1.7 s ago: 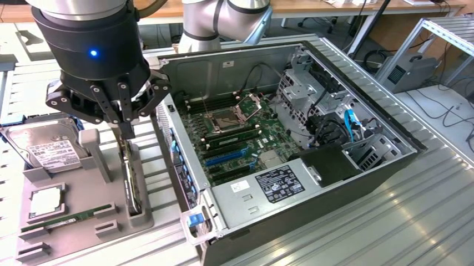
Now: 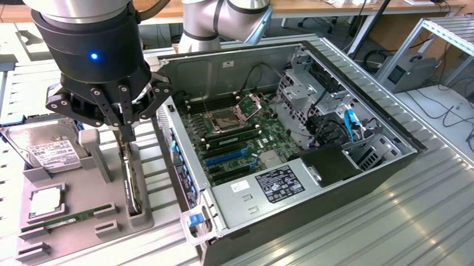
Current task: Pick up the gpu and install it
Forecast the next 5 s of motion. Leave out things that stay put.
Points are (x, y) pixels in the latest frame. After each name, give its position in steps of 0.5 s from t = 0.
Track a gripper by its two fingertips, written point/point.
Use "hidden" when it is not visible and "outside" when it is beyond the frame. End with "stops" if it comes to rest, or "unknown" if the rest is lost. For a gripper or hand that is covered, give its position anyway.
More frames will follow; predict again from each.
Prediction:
gripper: (130, 137)/(130, 137) (131, 138)/(130, 138) (131, 138)/(130, 138) (131, 138)/(130, 138) (133, 137)/(128, 138) (139, 136)/(122, 139) (145, 134)/(115, 140) (145, 136)/(116, 141) stops

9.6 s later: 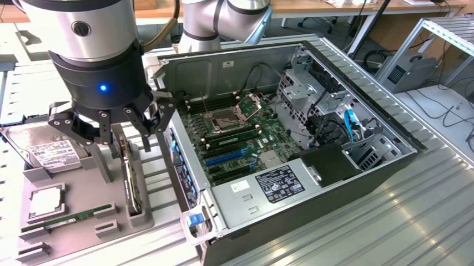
gripper: (147, 147)/(119, 152) (147, 148)/(120, 153) (147, 149)/(120, 154) (148, 150)/(120, 155) (148, 151)/(121, 157) (148, 152)/(121, 158) (148, 153)/(121, 158) stops

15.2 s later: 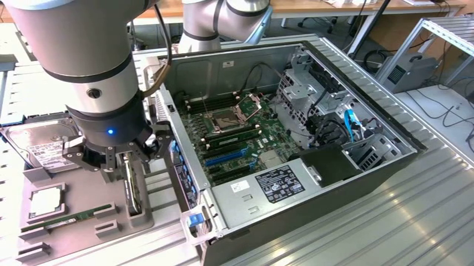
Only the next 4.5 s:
gripper: (147, 168)/(123, 174) (147, 169)/(123, 174) (147, 169)/(122, 175) (146, 170)/(121, 175) (145, 169)/(121, 175) (145, 168)/(121, 173) (144, 166)/(120, 171) (143, 162)/(119, 168) (140, 160)/(117, 165) (139, 160)/(116, 165)

